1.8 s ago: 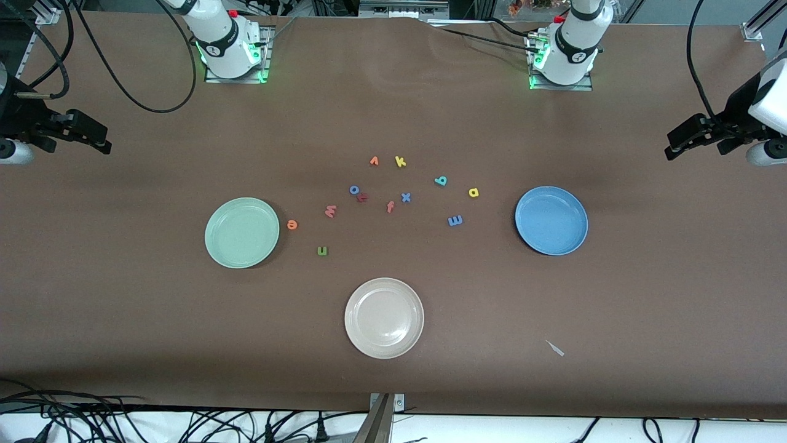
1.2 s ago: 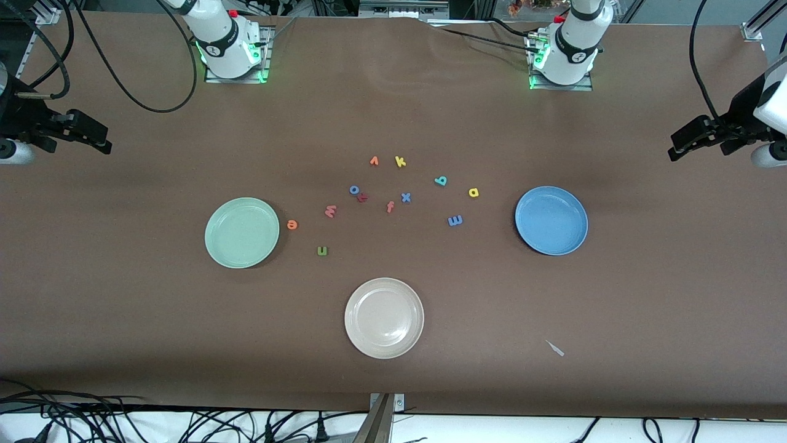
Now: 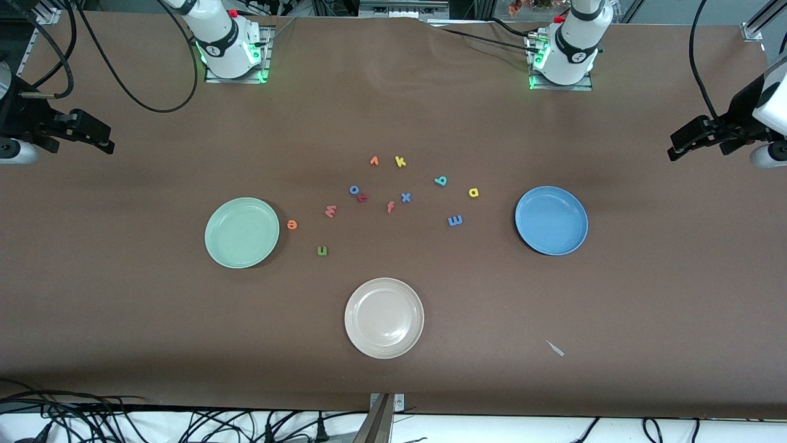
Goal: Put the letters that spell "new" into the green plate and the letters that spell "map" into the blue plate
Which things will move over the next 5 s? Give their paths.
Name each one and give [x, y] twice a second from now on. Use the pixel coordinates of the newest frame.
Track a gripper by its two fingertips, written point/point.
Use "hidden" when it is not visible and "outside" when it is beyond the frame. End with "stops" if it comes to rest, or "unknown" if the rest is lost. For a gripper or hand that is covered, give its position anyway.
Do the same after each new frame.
robot's left gripper: [671, 156]/[720, 150] [671, 156]/[720, 150] [671, 155]/[719, 150] [670, 155]/[719, 150] [670, 155]/[719, 149] [669, 153]/[717, 148] [669, 153]/[717, 147] [657, 150]/[705, 146] [549, 155]/[593, 163] [482, 196]/[512, 220] [448, 204]/[467, 232]
robot's right gripper: [60, 148]/[110, 150] [60, 149]/[110, 150] [60, 149]/[110, 150] [60, 149]/[110, 150] [60, 149]/[110, 150] [60, 149]/[110, 150] [60, 149]/[110, 150] [60, 149]/[110, 150] [60, 149]/[110, 150] [70, 156]/[119, 156] [92, 159]/[139, 158]

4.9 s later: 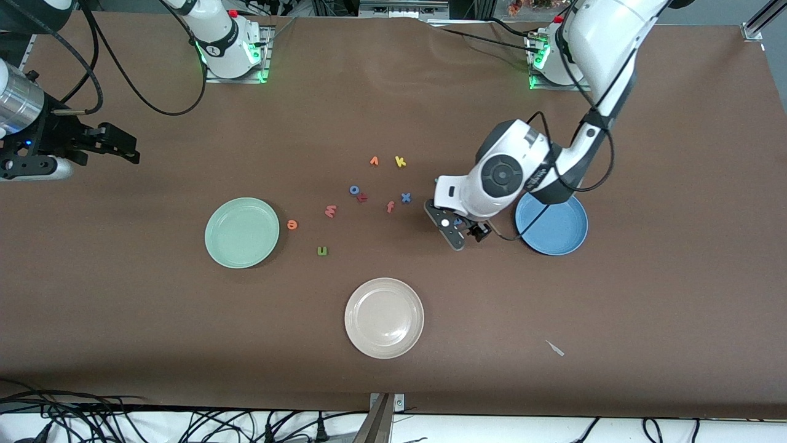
blue letter m: [455, 220] [455, 220] hidden hidden hidden [545, 227] stops
robot's left gripper: [450, 203]/[471, 231] [447, 205]/[463, 232] [447, 209]/[459, 231] [454, 217]/[458, 224] [509, 206]/[514, 215] [539, 211]/[549, 226] [494, 189]/[518, 213] [463, 181]/[494, 191] [454, 179]/[483, 183] [458, 183]/[484, 185] [463, 190]/[481, 191]
robot's right gripper: [87, 161]/[135, 159] [98, 162]/[144, 159] [125, 184]/[168, 181] [146, 214]/[185, 212] [183, 219]/[222, 216] [269, 228]/[305, 230] [297, 219]/[329, 225] [308, 209]/[335, 219] [322, 202]/[348, 211] [318, 207]/[342, 214] [326, 211]/[337, 214]

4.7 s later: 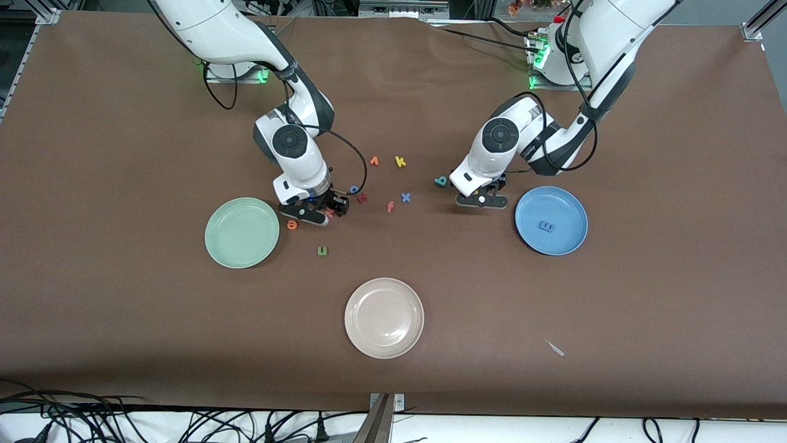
red letter w: [330, 210] [312, 216] [277, 224] [238, 236] stops
robot's left gripper: [460, 187]/[484, 189] [467, 190]/[476, 191] [471, 192]/[480, 193] [510, 197]/[520, 199] [542, 199]/[554, 202] [511, 193]/[543, 202] [462, 177]/[495, 181] [443, 178]/[472, 164] [432, 180]/[452, 157] [430, 183]/[444, 163] [434, 189]/[446, 171]
robot's right gripper: [320, 209]/[340, 214] [327, 212]/[335, 215] [272, 220]/[282, 221] [220, 223]/[243, 224] [272, 215]/[294, 219] [292, 220]/[309, 224] [290, 224]/[308, 228] [288, 223]/[305, 227] [283, 224]/[301, 227] stops

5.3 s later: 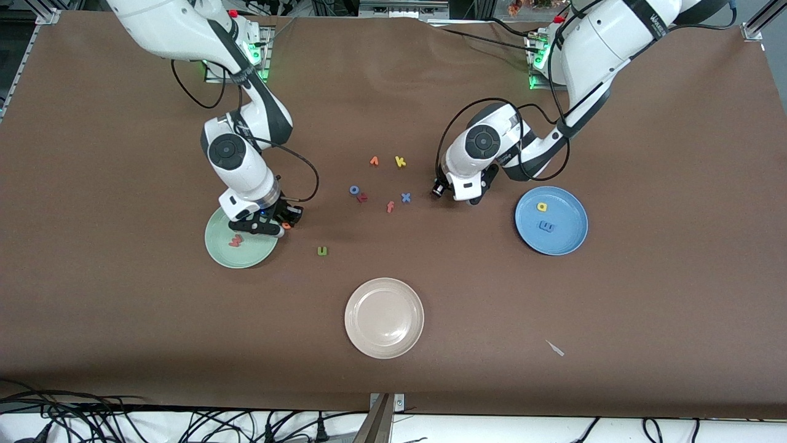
orange letter e: [287, 224] [267, 224] [258, 235] hidden hidden [258, 235] [258, 235] [258, 235] hidden [258, 235] [258, 235]
green letter n: [322, 251] [322, 251] [322, 251] [322, 251] [322, 251] [322, 251] [322, 251] [316, 251] [281, 243] [230, 221] [234, 220]
robot's left gripper: [434, 190]/[446, 173] [435, 185]/[440, 177] [441, 190]/[446, 183] [483, 194]/[490, 187] [525, 201]/[537, 196] [513, 207]/[544, 194] [539, 205]/[576, 201] [590, 192]/[635, 195] [619, 168]/[667, 167] [641, 158]/[691, 160] [650, 154]/[703, 156]
robot's right gripper: [282, 224]/[292, 225] [254, 220]/[264, 220] [238, 221]/[256, 223] [275, 230]/[295, 233] [309, 245]/[328, 248] [310, 249]/[330, 251] [314, 249]/[330, 251] [317, 252]/[326, 253] [277, 247]/[287, 248] [218, 211]/[234, 212] [203, 206]/[238, 207]

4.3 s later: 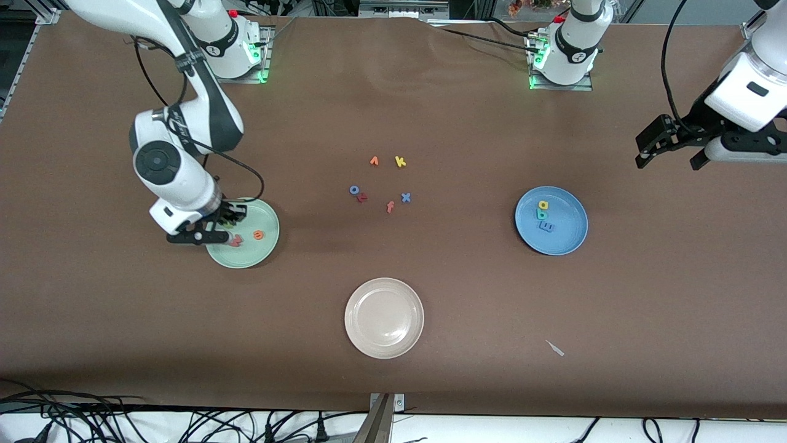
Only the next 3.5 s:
robot's left gripper: [638, 164]/[689, 166] [648, 149]/[700, 151] [651, 157]/[703, 158] [649, 153]/[701, 155] stops
robot's right gripper: [224, 223]/[234, 223] [216, 208]/[242, 209] [158, 180]/[201, 184] [81, 146]/[129, 147] [99, 159]/[145, 159] [95, 158]/[142, 159] [90, 159]/[137, 158] [89, 159]/[136, 157]

